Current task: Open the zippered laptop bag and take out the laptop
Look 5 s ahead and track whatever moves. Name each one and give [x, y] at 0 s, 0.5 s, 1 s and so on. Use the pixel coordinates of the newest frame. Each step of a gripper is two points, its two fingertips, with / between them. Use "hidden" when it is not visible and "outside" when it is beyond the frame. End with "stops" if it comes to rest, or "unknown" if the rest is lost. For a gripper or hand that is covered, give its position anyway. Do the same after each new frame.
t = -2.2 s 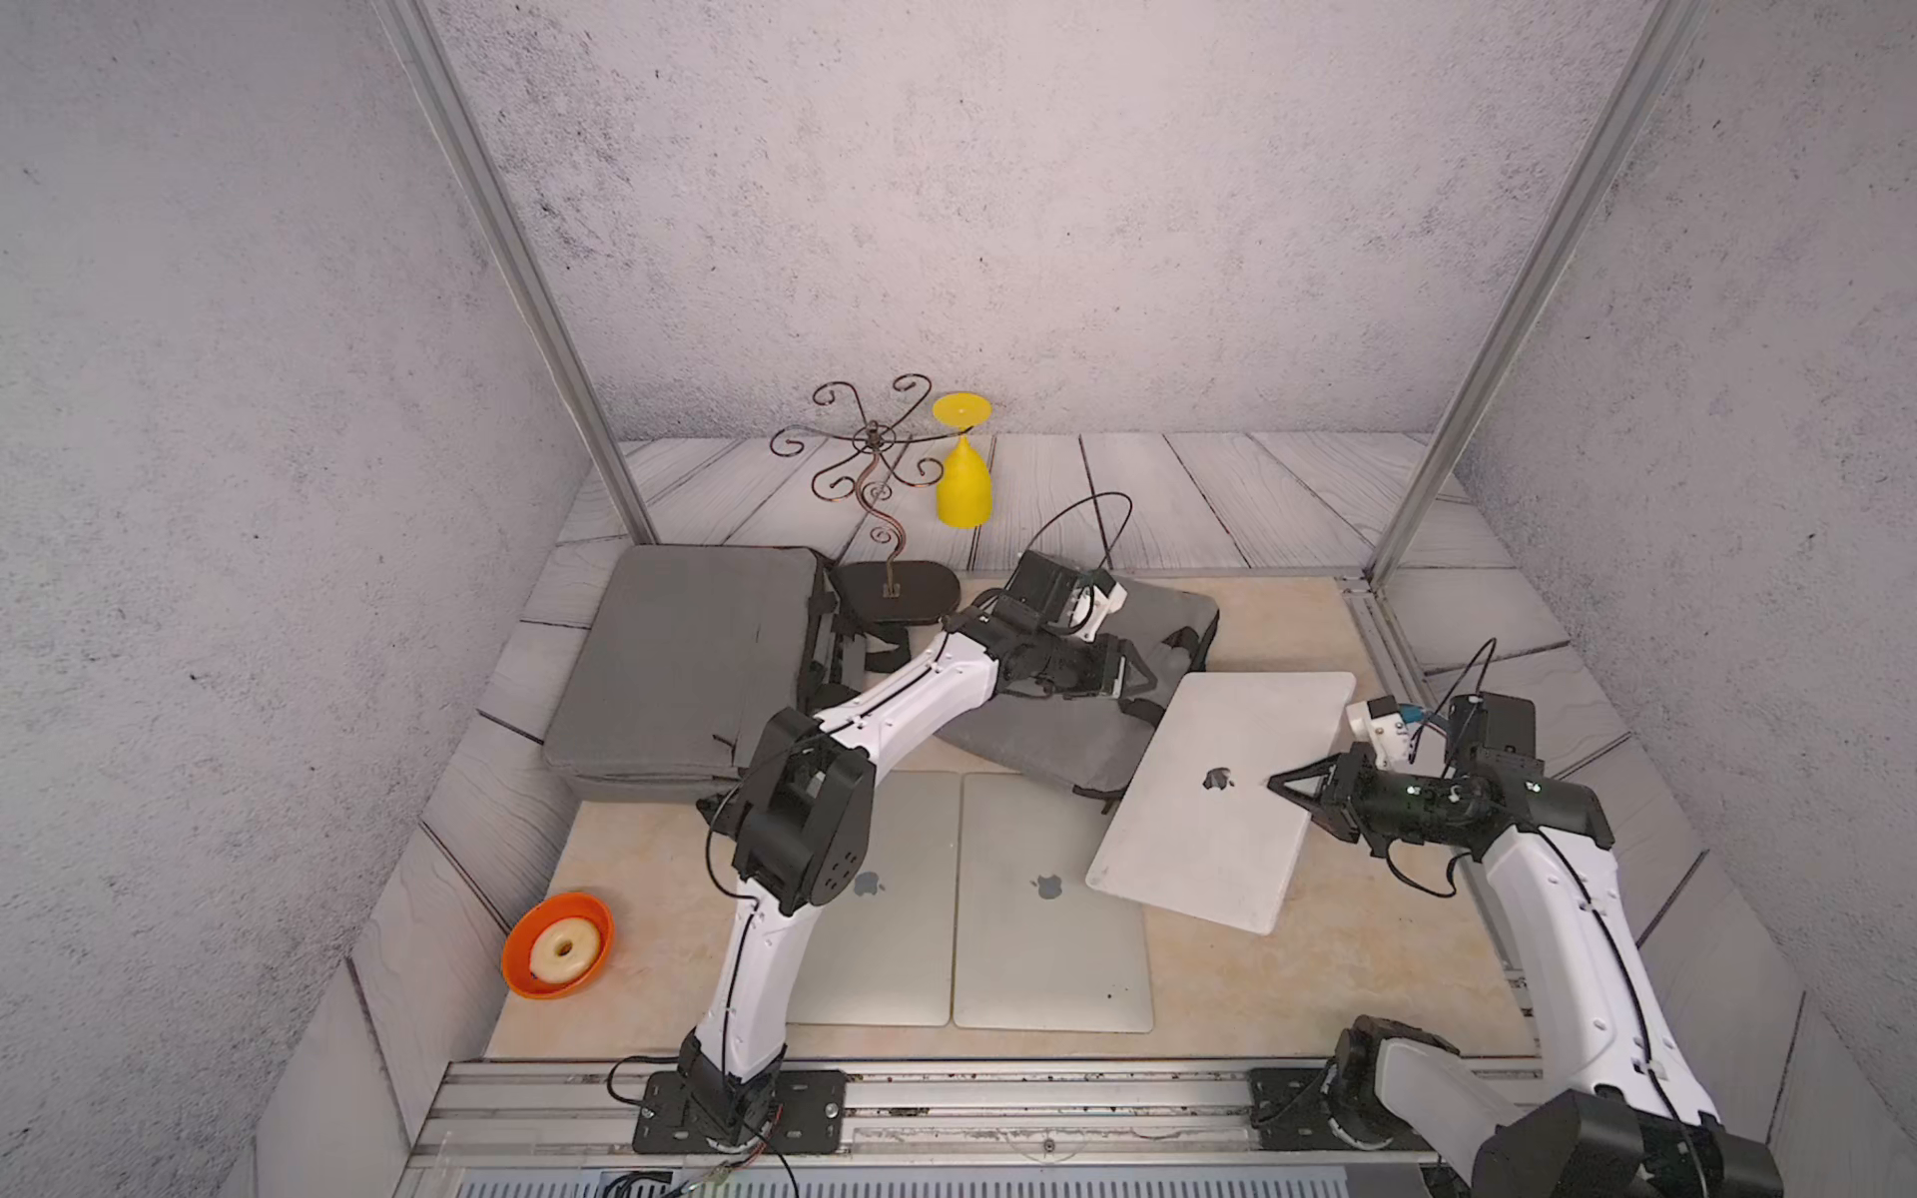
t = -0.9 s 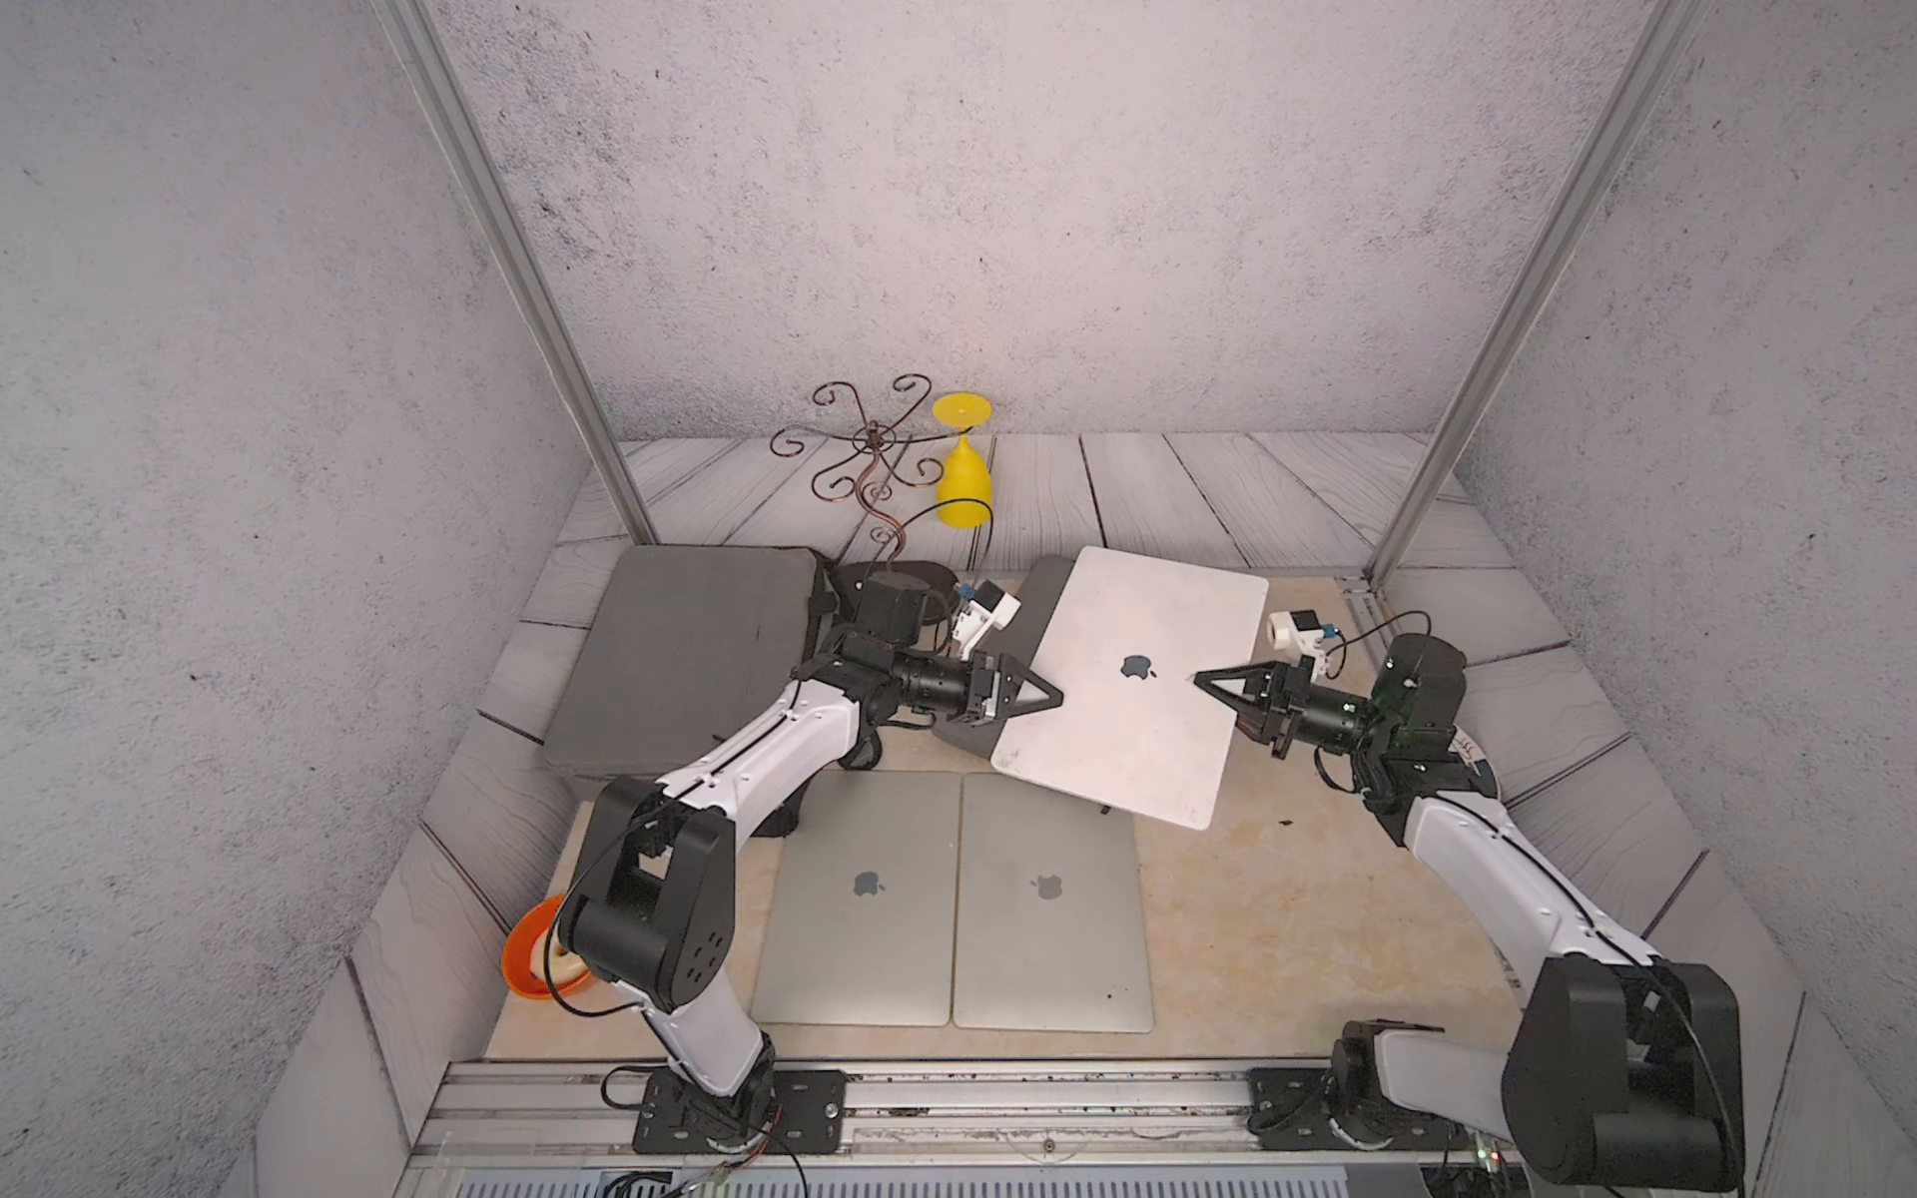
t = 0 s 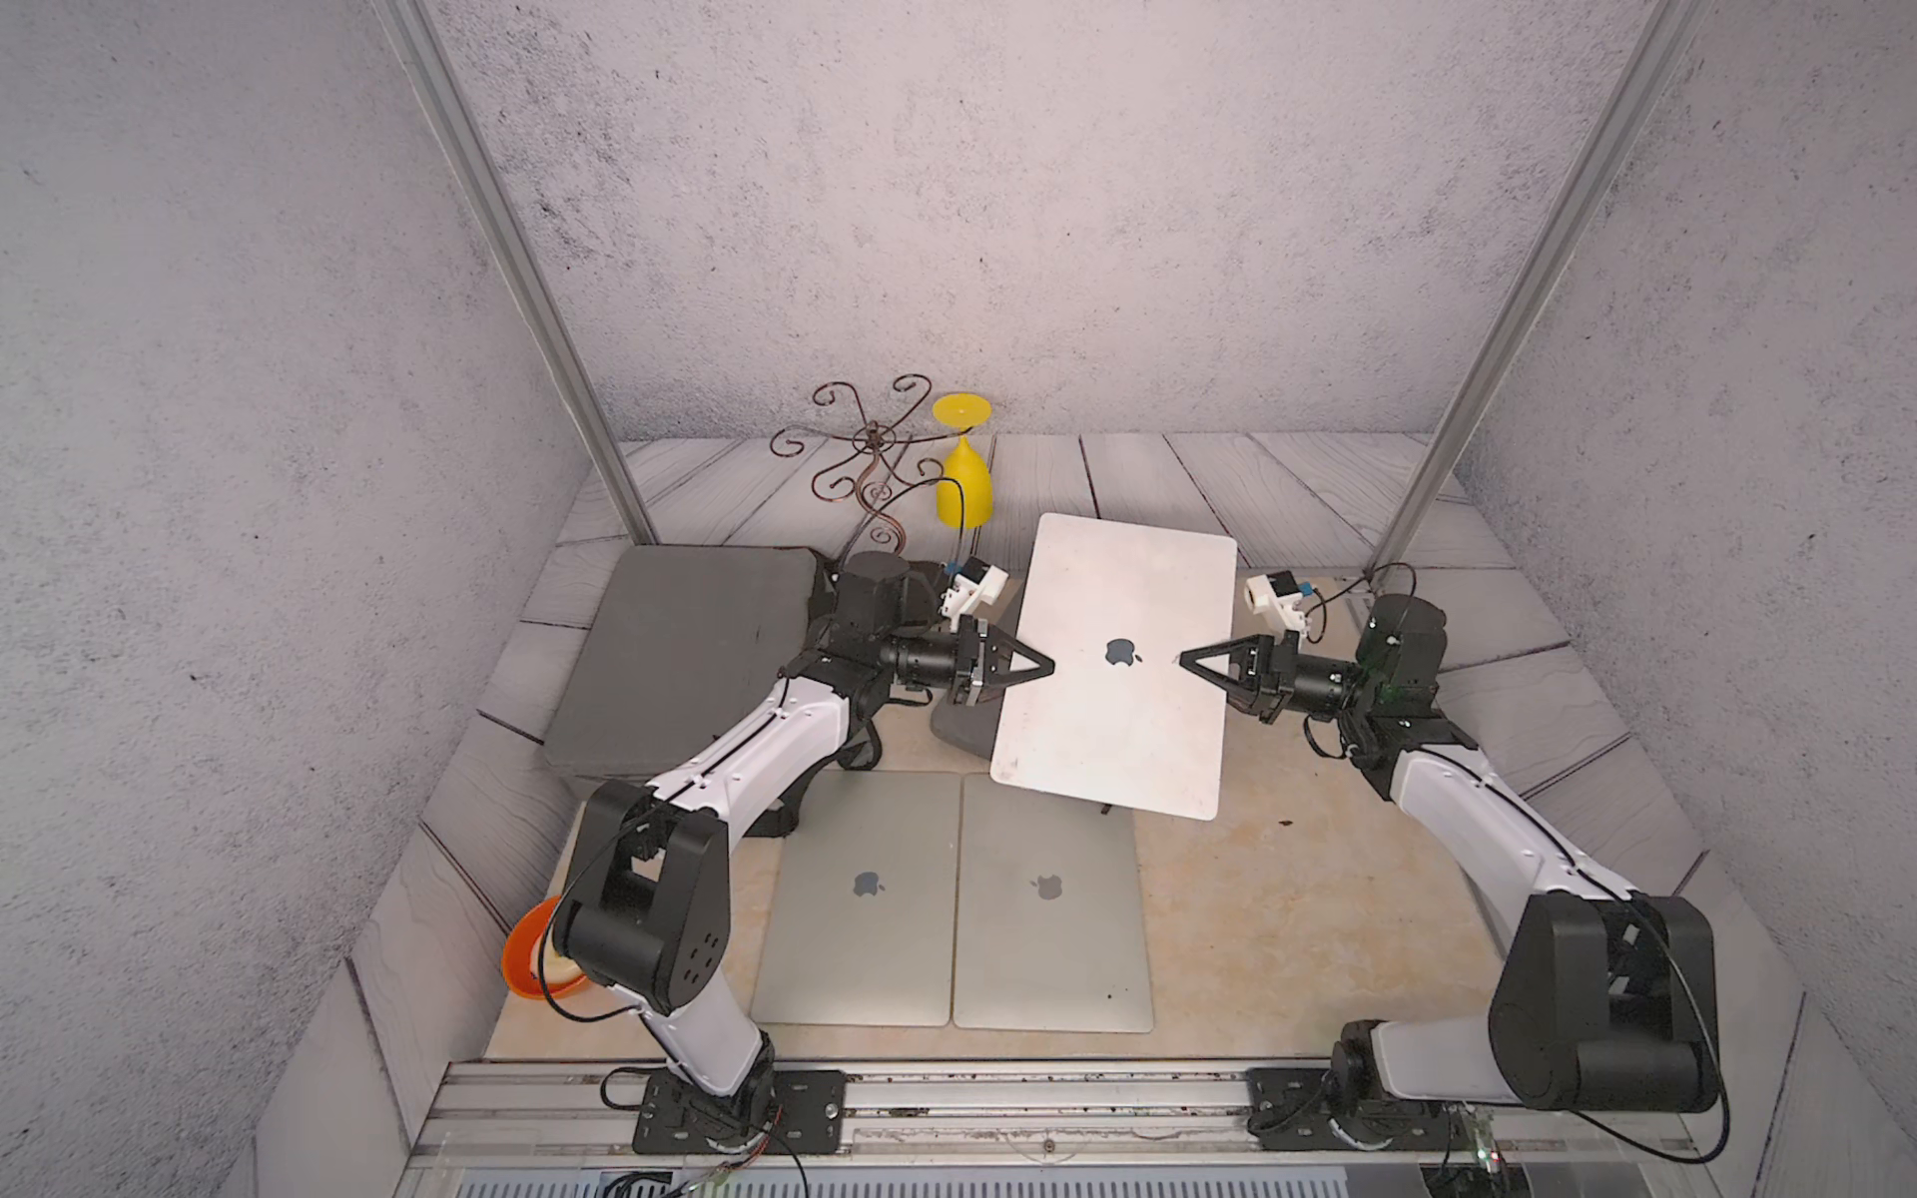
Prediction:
silver laptop: [1117, 662] [1120, 723] [1122, 784] [1145, 845] [1188, 881] [1210, 879] [1224, 872] [1250, 881] [1264, 890] [1262, 900] [1257, 909]
robot's left gripper: [1052, 672]/[1055, 667] [1045, 680]/[1048, 676] [1052, 760]/[1056, 756] [1091, 843]/[1097, 841] [1143, 879]/[1151, 877] [1164, 867]/[1172, 865] [1162, 843]/[1170, 839] [1207, 893]/[1215, 888] [1220, 900]/[1227, 895] [1196, 927]/[1212, 916] [1180, 928]/[1205, 912]
robot's right gripper: [1179, 659]/[1178, 664] [1180, 658]/[1185, 677] [1222, 672]/[1252, 689] [1234, 709]/[1273, 730] [1235, 727]/[1276, 750] [1234, 746]/[1275, 771] [1234, 752]/[1275, 778] [1234, 763]/[1275, 789] [1233, 778]/[1273, 805] stops

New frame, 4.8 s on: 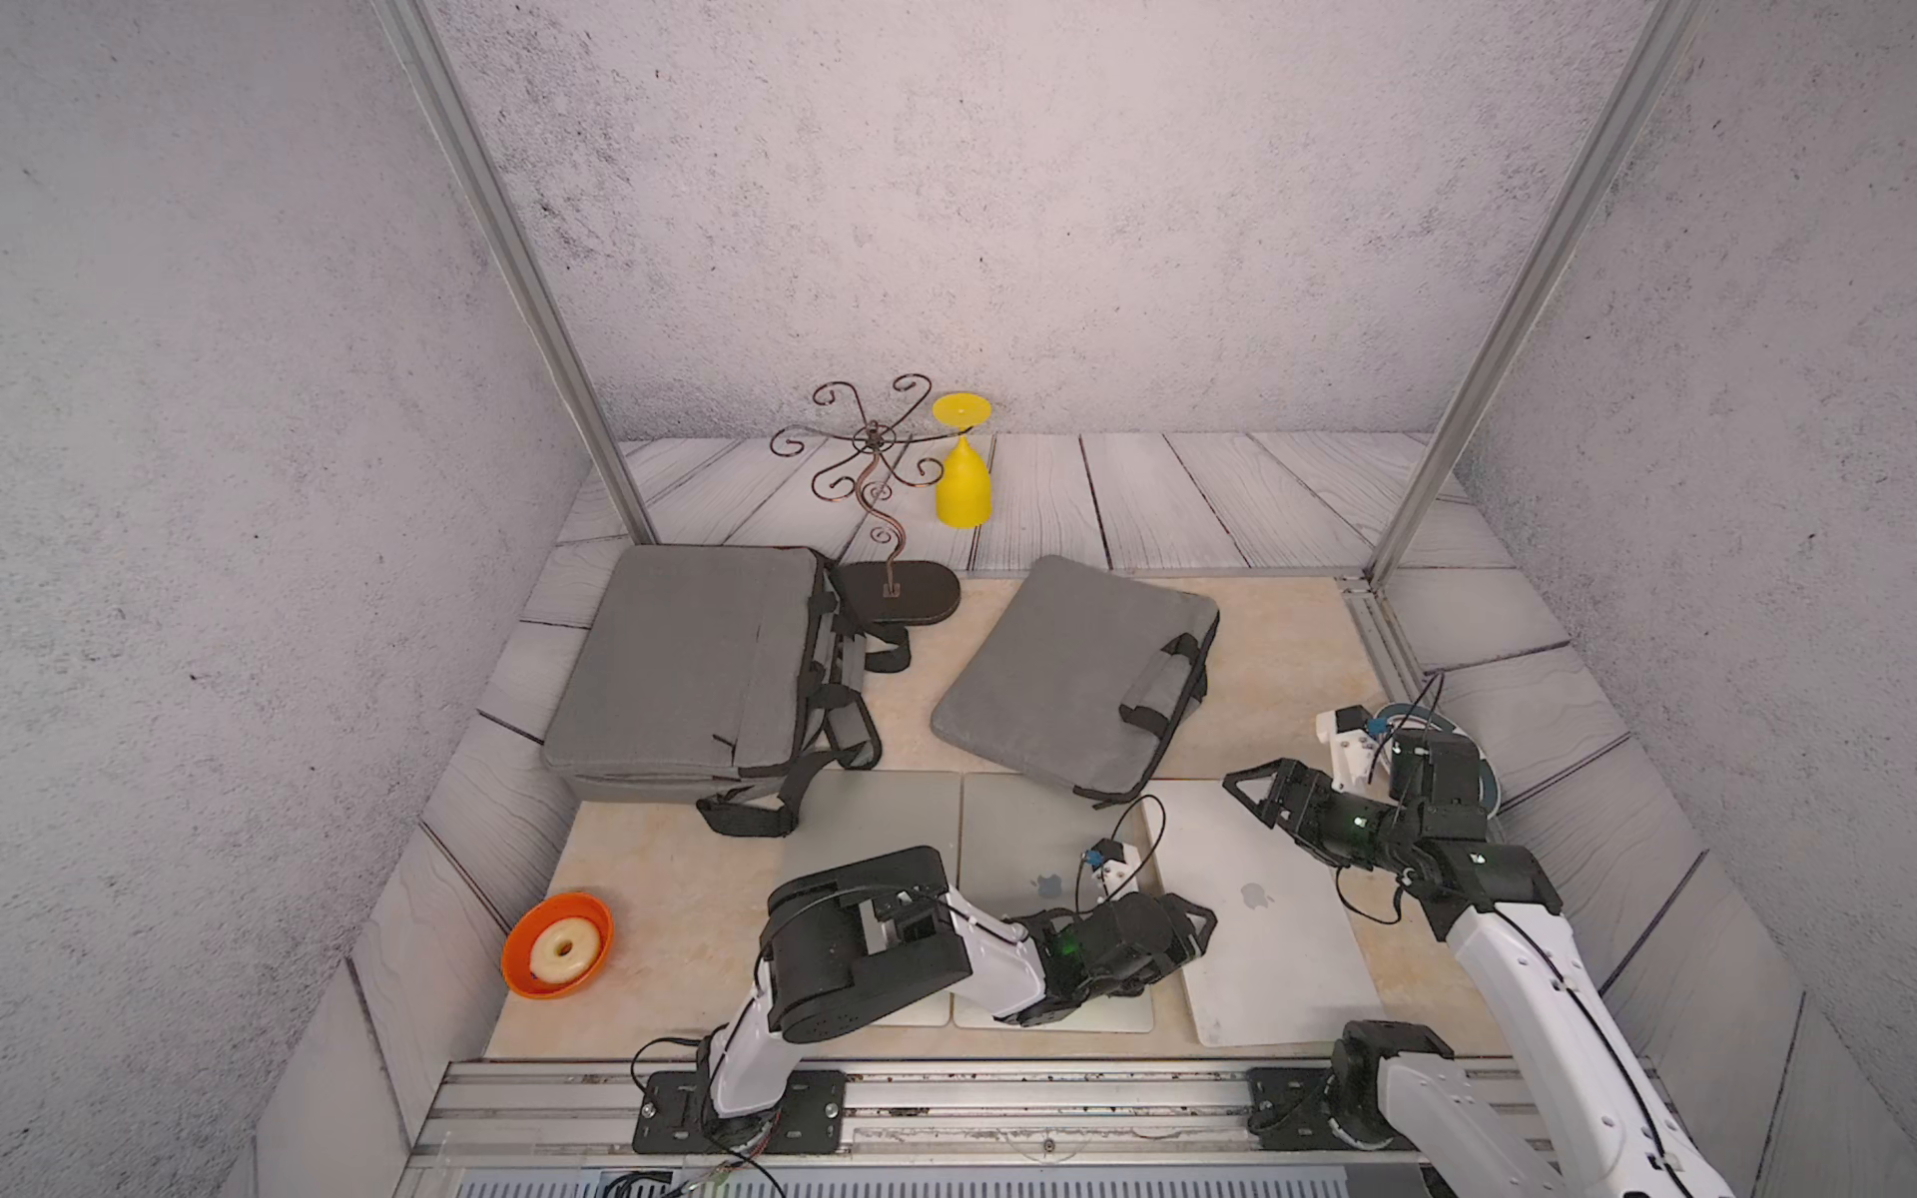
gray laptop bag: [1075, 674] [1075, 674] [1075, 674] [1075, 674] [1075, 674] [1075, 674] [1063, 665] [1012, 689] [931, 731] [854, 700] [786, 680]
robot's left gripper: [1190, 930]/[1213, 915] [1165, 916]/[1193, 900] [1143, 876]/[1173, 862] [1036, 772]/[1076, 764] [928, 741]/[964, 732] [931, 734]/[964, 724] [944, 714]/[947, 713] [886, 751]/[890, 750] [788, 830]/[793, 828] [712, 808]/[716, 806] [645, 773]/[650, 769]
robot's right gripper: [1229, 780]/[1268, 808] [1223, 775]/[1262, 805] [1203, 768]/[1244, 801] [1150, 752]/[1192, 785] [1125, 739]/[1162, 772] [1113, 724]/[1141, 751] [1119, 727]/[1125, 734] [1080, 745]/[1086, 751] [1000, 777]/[1007, 782] [914, 740]/[922, 744] [854, 724]/[866, 729]

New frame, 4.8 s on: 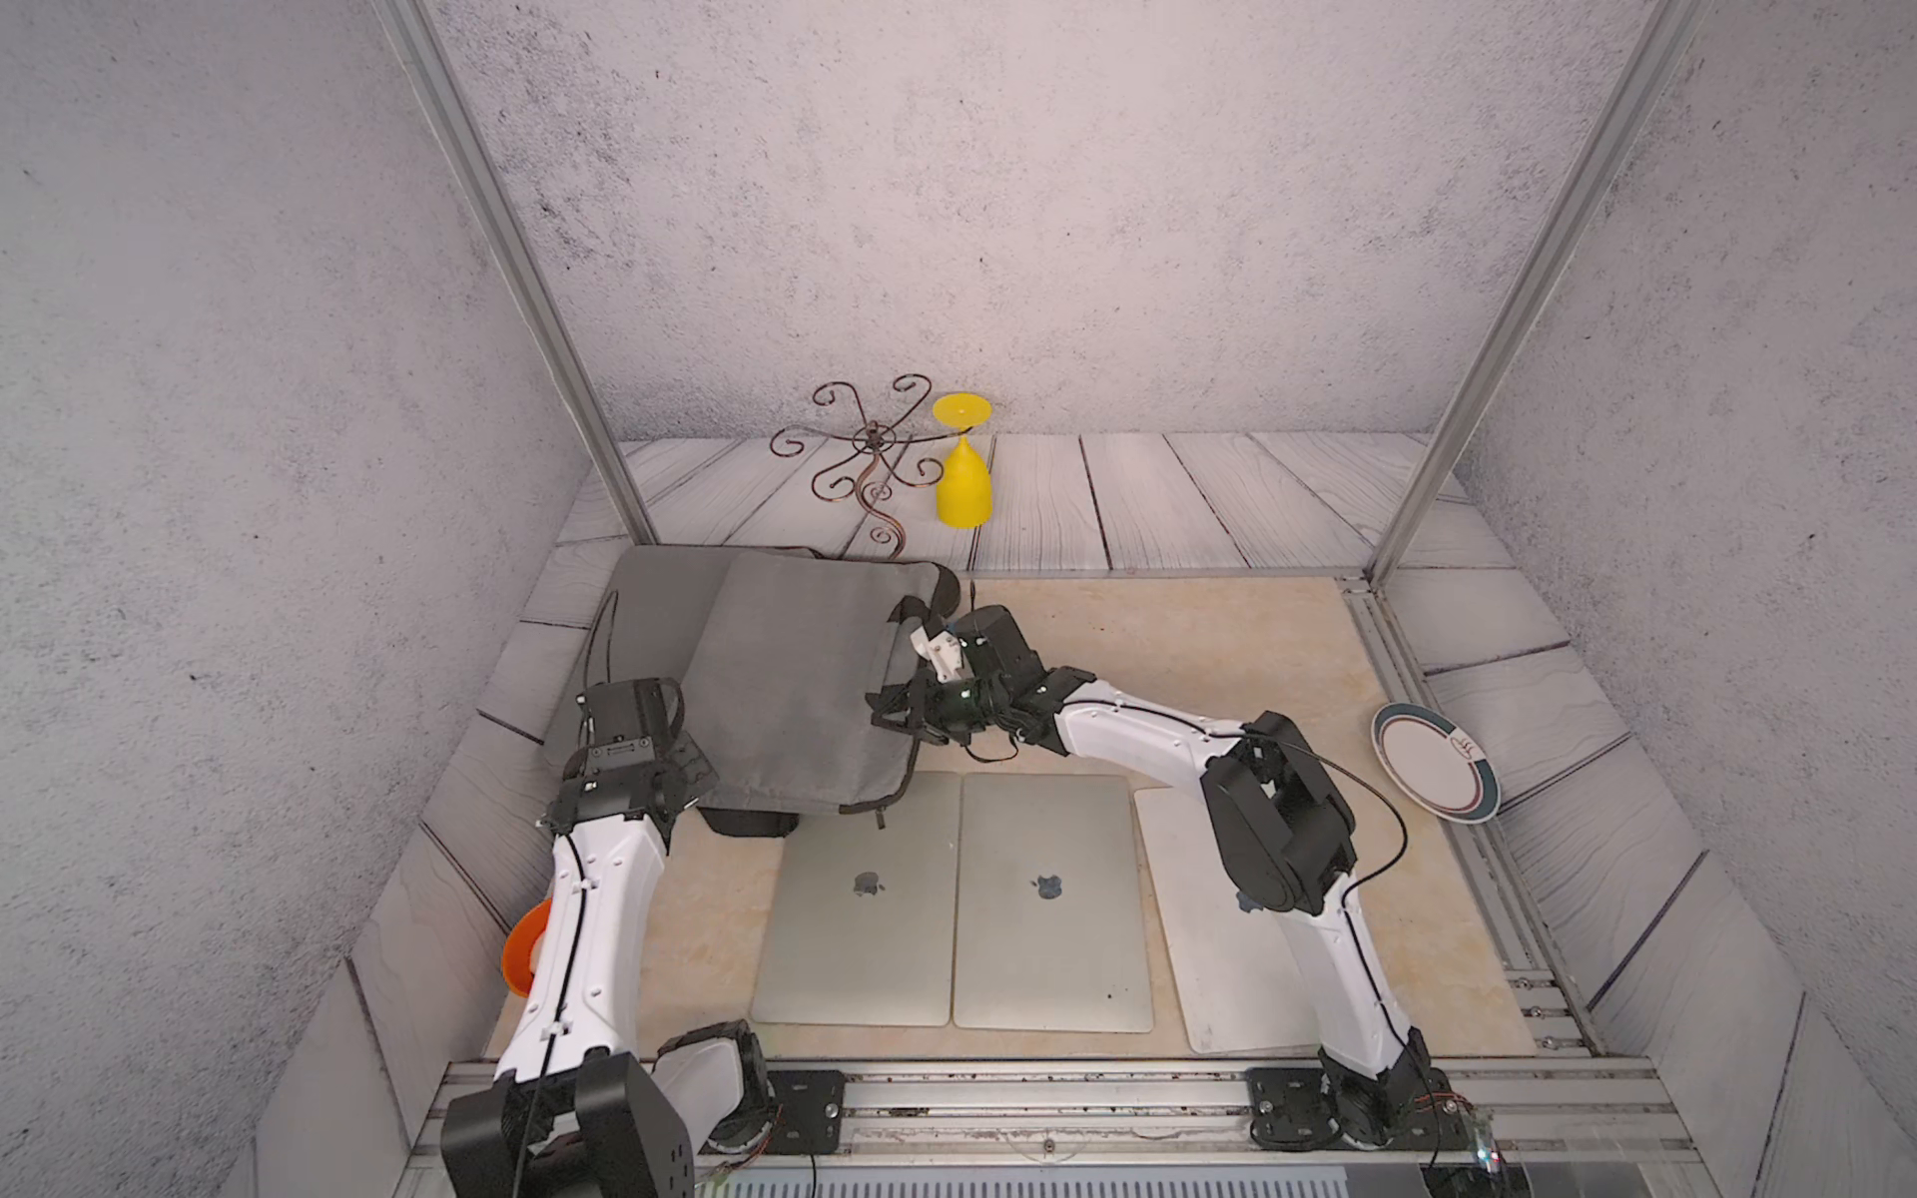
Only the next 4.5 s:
gray laptop bag: [803, 680] [752, 680] [724, 672] [708, 663] stops
robot's left gripper: [664, 781]/[668, 778] [609, 767]/[614, 764] [569, 763]/[574, 759] [556, 748]/[560, 744] [545, 749]/[571, 723] [650, 725]/[722, 683] [713, 744]/[790, 731] [706, 725]/[782, 713] [723, 710]/[797, 705] [726, 705]/[800, 702]
robot's right gripper: [870, 721]/[879, 725] [832, 725]/[850, 733] [819, 709]/[842, 719] [861, 732]/[888, 742] [898, 669]/[933, 682] [1043, 673]/[1092, 684] [1221, 724]/[1294, 730] [1251, 718]/[1327, 723] stops

